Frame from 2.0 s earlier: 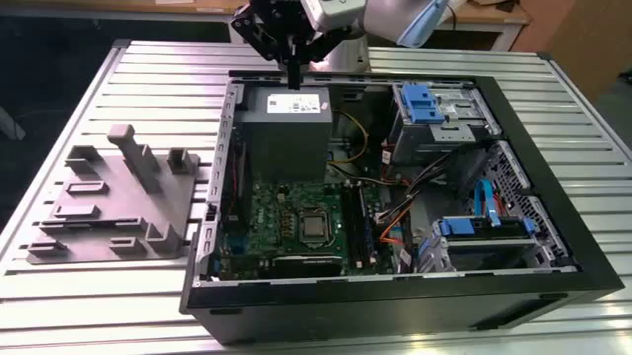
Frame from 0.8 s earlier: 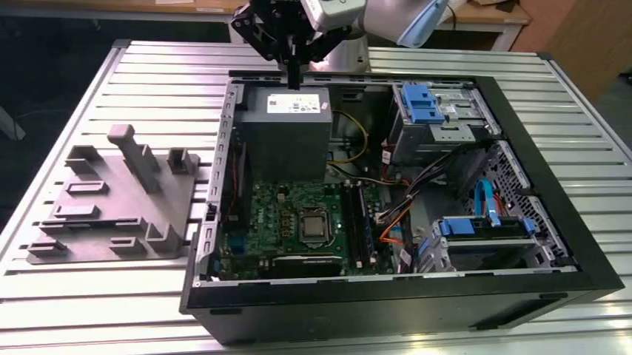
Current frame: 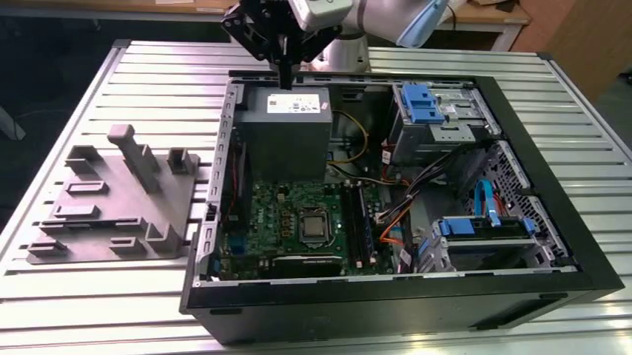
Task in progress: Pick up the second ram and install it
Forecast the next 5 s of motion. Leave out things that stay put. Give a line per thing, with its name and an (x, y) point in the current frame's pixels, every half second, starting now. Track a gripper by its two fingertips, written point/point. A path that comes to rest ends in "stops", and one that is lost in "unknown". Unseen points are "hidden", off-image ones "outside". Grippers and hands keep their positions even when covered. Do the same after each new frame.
gripper: (288, 93)/(288, 93) (278, 93)/(277, 93) (267, 93)/(267, 93) (258, 93)/(258, 93) (247, 94)/(247, 94) (236, 94)/(236, 94) (225, 95)/(225, 95) (214, 95)/(214, 95) (203, 96)/(203, 96) (191, 97)/(191, 97) (180, 98)/(180, 98)

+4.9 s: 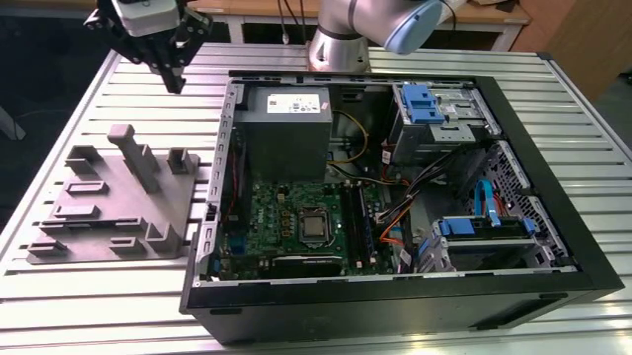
gripper: (182, 98)/(182, 98) (173, 99)/(173, 99) (166, 100)/(165, 100) (160, 104)/(160, 104) (154, 108)/(154, 108) (151, 112)/(151, 112) (149, 118)/(149, 118) (146, 124)/(146, 124) (145, 130)/(145, 130) (143, 137)/(143, 137) (143, 144)/(143, 144)

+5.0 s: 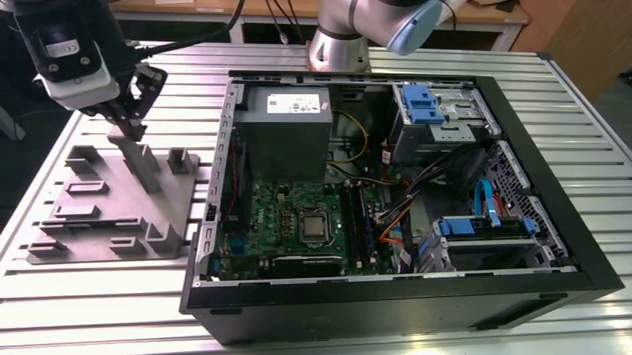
gripper: (143, 144)/(143, 144) (142, 150)/(142, 150) (142, 155)/(141, 155) (141, 160)/(141, 160) (141, 164)/(141, 164) (141, 169)/(140, 169) (140, 175)/(140, 175) (139, 182)/(139, 182) (137, 190)/(137, 190) (131, 195)/(131, 195) (119, 198)/(119, 198)

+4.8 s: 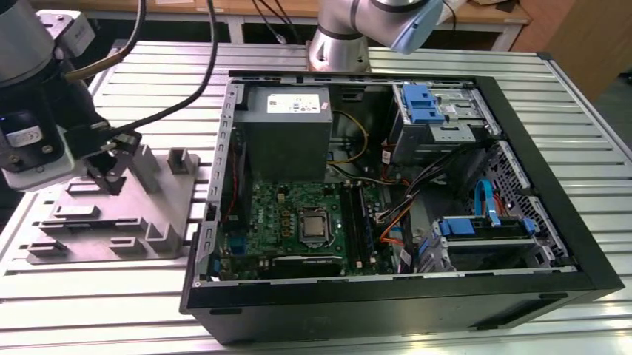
gripper: (124, 197)/(124, 197) (111, 201)/(111, 201) (97, 204)/(97, 204) (86, 204)/(86, 204) (79, 201)/(79, 201) stops

